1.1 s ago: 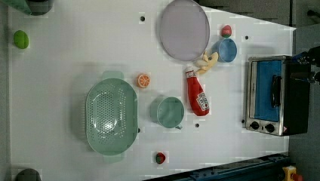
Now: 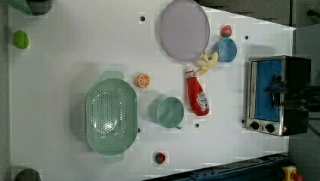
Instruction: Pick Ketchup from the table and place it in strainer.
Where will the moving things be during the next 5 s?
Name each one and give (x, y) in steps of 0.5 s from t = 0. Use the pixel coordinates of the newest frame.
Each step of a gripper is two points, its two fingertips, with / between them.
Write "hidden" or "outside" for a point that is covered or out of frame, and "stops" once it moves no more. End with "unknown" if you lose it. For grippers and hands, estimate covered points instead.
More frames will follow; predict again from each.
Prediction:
red ketchup bottle: (197, 94) (197, 94) (197, 94) (197, 93) (200, 92) (211, 90) (221, 88) (221, 88) (170, 108) (131, 122) (117, 121)
black robot gripper: (265, 90)/(281, 104) (235, 95)/(253, 100) (221, 98)/(239, 100) (198, 102)/(212, 102) (192, 104)/(204, 104) (203, 103)/(215, 103) (215, 102)/(226, 103) (212, 104)/(223, 106) (160, 126)/(172, 128) (123, 138)/(135, 140) (114, 133)/(127, 133)

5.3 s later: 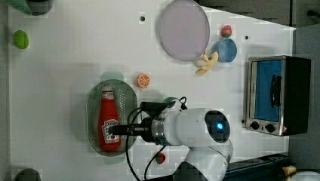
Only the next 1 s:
black robot gripper: (109, 130)/(122, 130) (142, 103)/(162, 110) (218, 81)/(238, 96)

